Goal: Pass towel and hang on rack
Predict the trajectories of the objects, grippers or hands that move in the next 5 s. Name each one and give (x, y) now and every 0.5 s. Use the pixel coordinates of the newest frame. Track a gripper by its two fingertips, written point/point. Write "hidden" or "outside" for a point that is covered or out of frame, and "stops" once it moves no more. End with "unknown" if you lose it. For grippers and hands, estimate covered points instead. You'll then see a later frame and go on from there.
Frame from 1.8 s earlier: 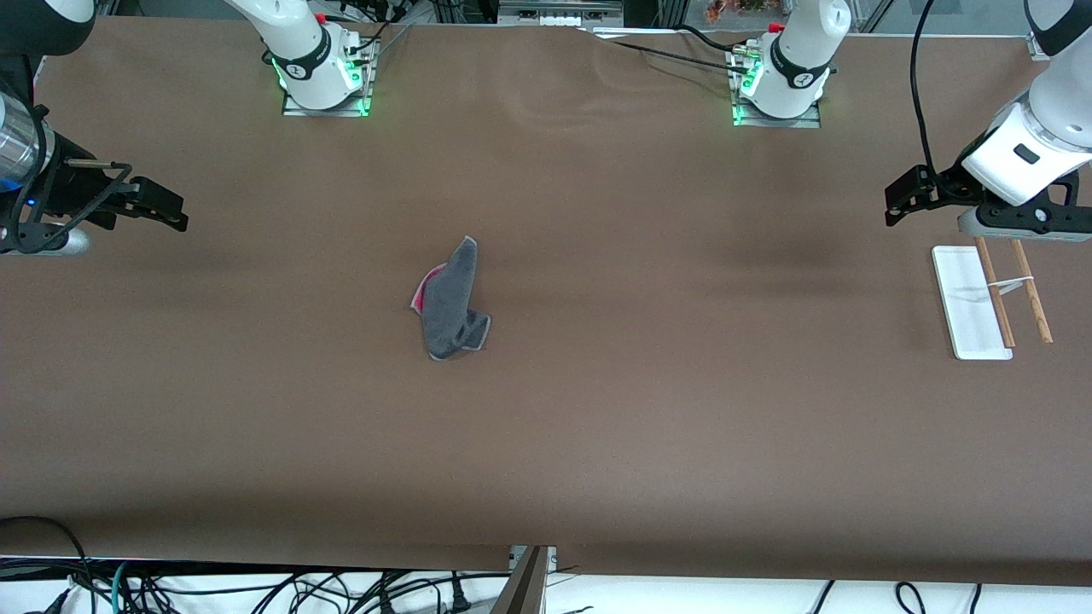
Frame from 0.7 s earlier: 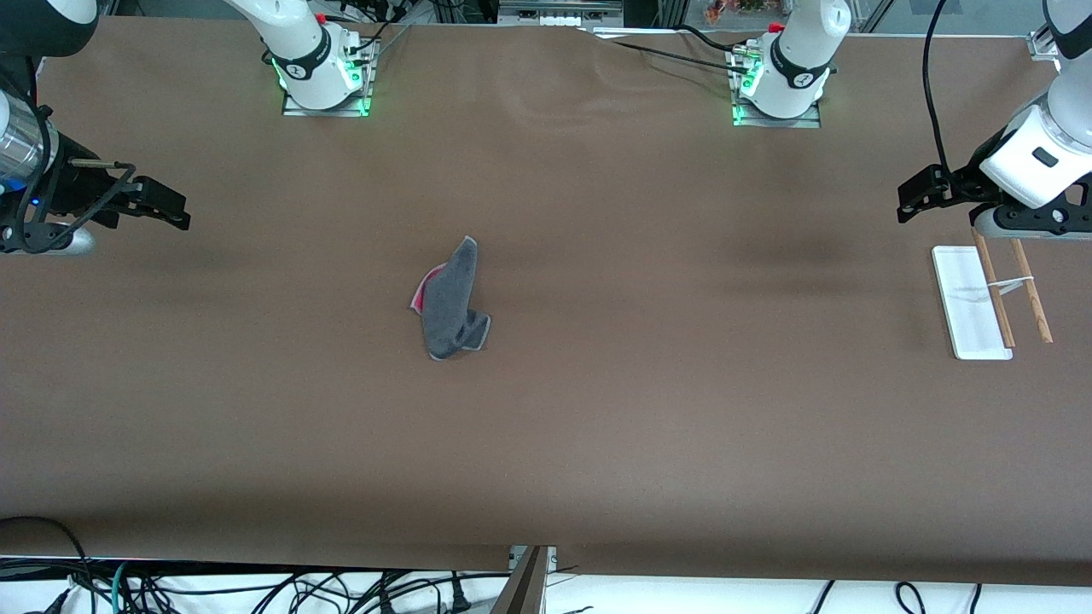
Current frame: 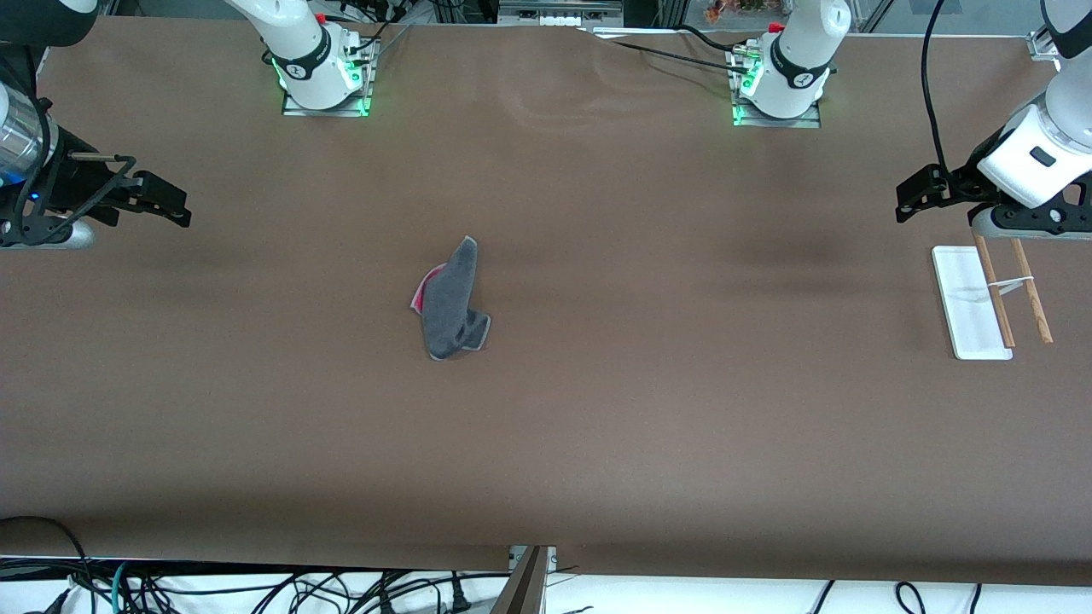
robot's right gripper: (120, 220)/(186, 221) (120, 220)/(186, 221) (131, 225)/(195, 227) (281, 274)/(336, 276) (376, 307)/(422, 312) (390, 307)/(431, 313) (393, 300)/(428, 305) (400, 301)/(422, 304) (406, 301)/(417, 303) (414, 301)/(414, 301) (417, 296)/(418, 296)

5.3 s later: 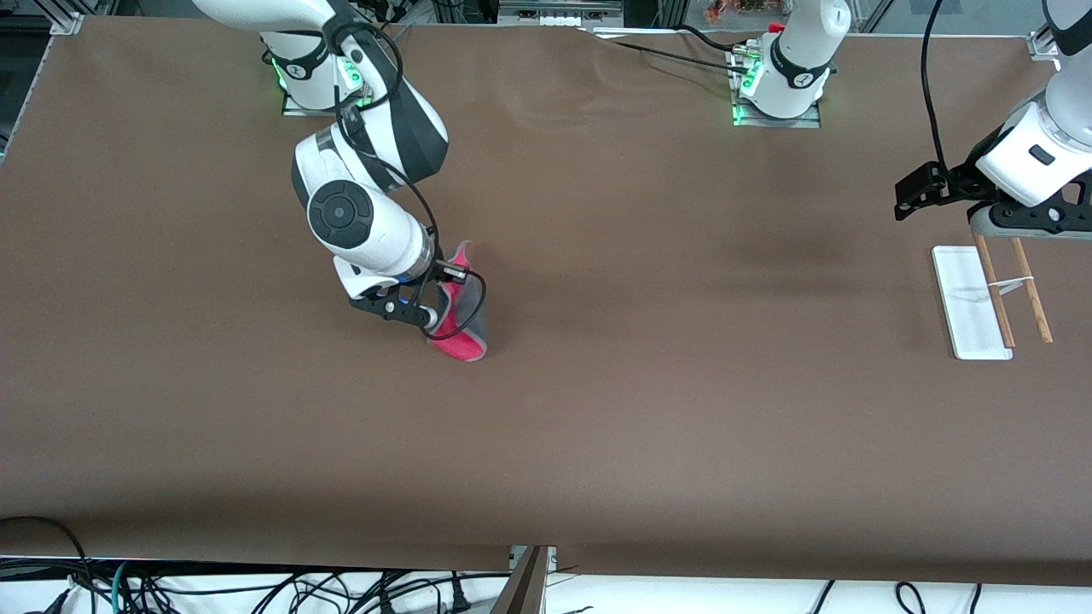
grey and pink towel: (459, 312) (511, 284) (596, 267) (640, 263) (648, 255) (652, 259) (651, 254) (650, 256) (651, 256) (636, 268) (636, 289)
robot's left gripper: (898, 212)/(964, 214) (898, 212)/(964, 213) (863, 211)/(925, 217) (785, 225)/(833, 238) (737, 233)/(766, 266) (713, 250)/(719, 296) (689, 266)/(683, 315) (663, 264)/(655, 303) (656, 276)/(655, 282) stops
robot's right gripper: (444, 276)/(445, 276) (498, 245)/(499, 245) (587, 222)/(587, 222) (646, 212)/(647, 213) (662, 212)/(662, 213) (666, 210)/(666, 211) (666, 210)/(666, 211) (668, 208)/(668, 209) (669, 207)/(669, 208) (668, 206)/(669, 209) (652, 193)/(666, 234)

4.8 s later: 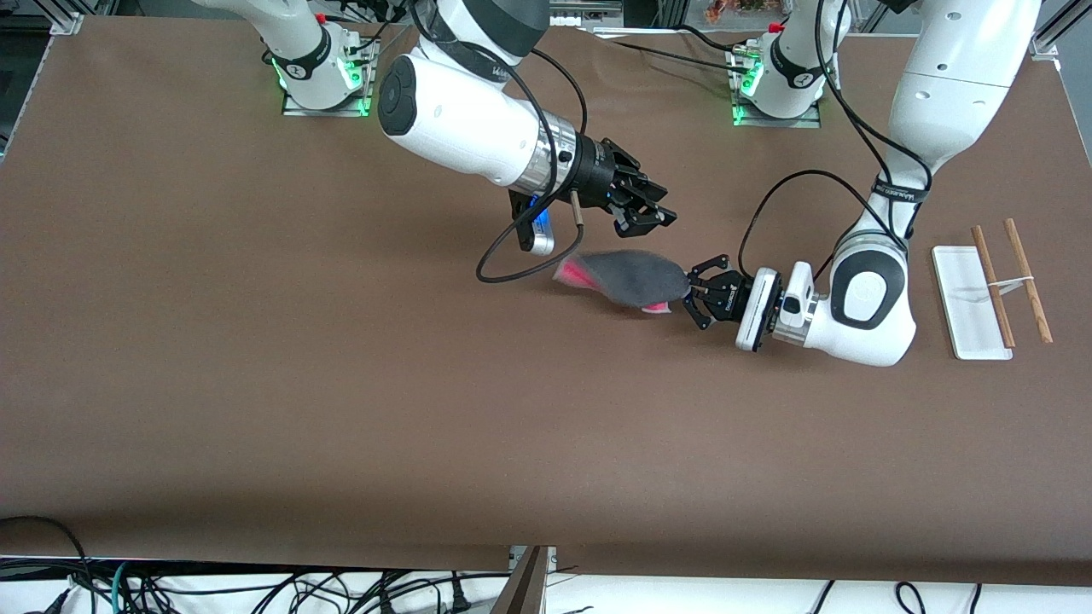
grey and pink towel: (625, 278) (648, 300) (697, 326) (780, 313) (871, 308) (961, 303) (1027, 301) (1028, 302) (1023, 303) (1012, 307) (1007, 309)
robot's left gripper: (662, 279)/(662, 280) (666, 282)/(666, 283) (710, 304)/(709, 305) (803, 296)/(803, 297) (924, 288)/(924, 289) (1032, 263)/(1033, 264) outside outside (1085, 258)/outside (1087, 255)/outside (1057, 254)/outside
robot's right gripper: (663, 197)/(671, 220) (621, 208)/(642, 258) (499, 229)/(537, 265) (339, 223)/(388, 239) (175, 241)/(234, 241) (168, 249)/(231, 248) (157, 251)/(222, 250) (152, 249)/(218, 248) (148, 252)/(215, 252) (148, 256)/(215, 255) (156, 264)/(222, 263)

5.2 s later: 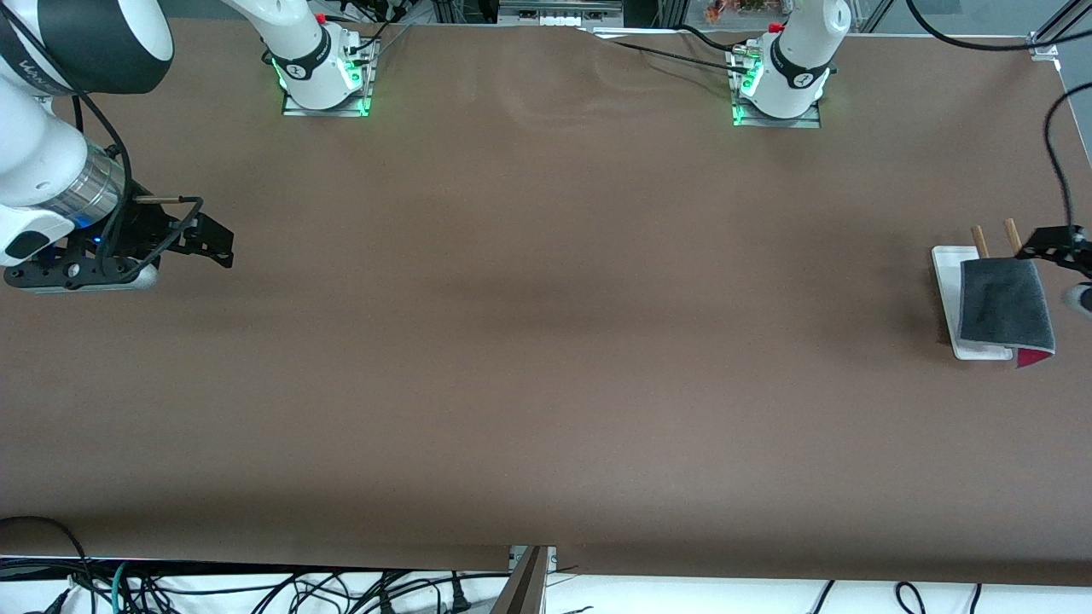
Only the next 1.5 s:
robot's left gripper: (1021, 249)/(1074, 281) (921, 243)/(981, 264) (872, 227)/(937, 234) (884, 211)/(948, 216)

